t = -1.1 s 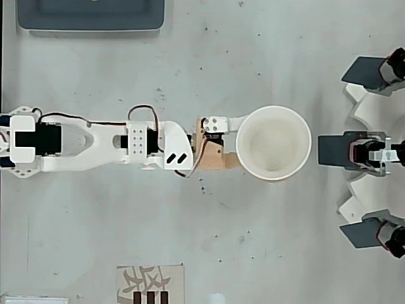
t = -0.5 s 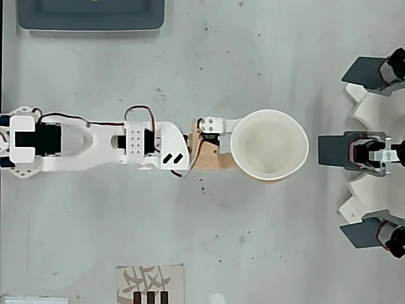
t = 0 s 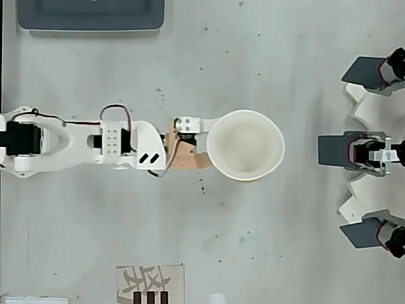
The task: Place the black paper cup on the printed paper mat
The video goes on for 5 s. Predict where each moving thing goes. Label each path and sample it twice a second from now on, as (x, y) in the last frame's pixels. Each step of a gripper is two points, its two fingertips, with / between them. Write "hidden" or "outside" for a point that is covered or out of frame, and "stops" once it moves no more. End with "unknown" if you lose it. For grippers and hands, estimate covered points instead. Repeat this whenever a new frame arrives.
black paper cup with white interior: (246, 146) (213, 147) (181, 147) (172, 185) (142, 251) (115, 290) (123, 301) (140, 303) (147, 302) stops
gripper: (249, 148)/(249, 147) (217, 148)/(217, 147) (190, 149)/(190, 148) (179, 183)/(179, 183) (152, 245)/(152, 245) (124, 286)/(124, 286) outside outside outside outside outside

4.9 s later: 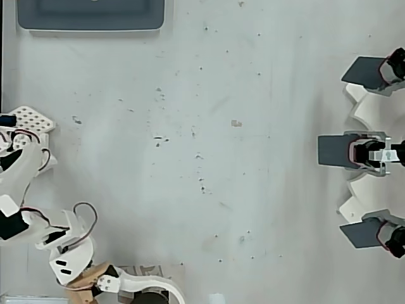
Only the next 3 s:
gripper: outside outside/(141, 290) outside/(117, 288) (117, 281)/(131, 267) (168, 208)/(171, 199) (201, 159)/(201, 150) (240, 151)/(240, 141)

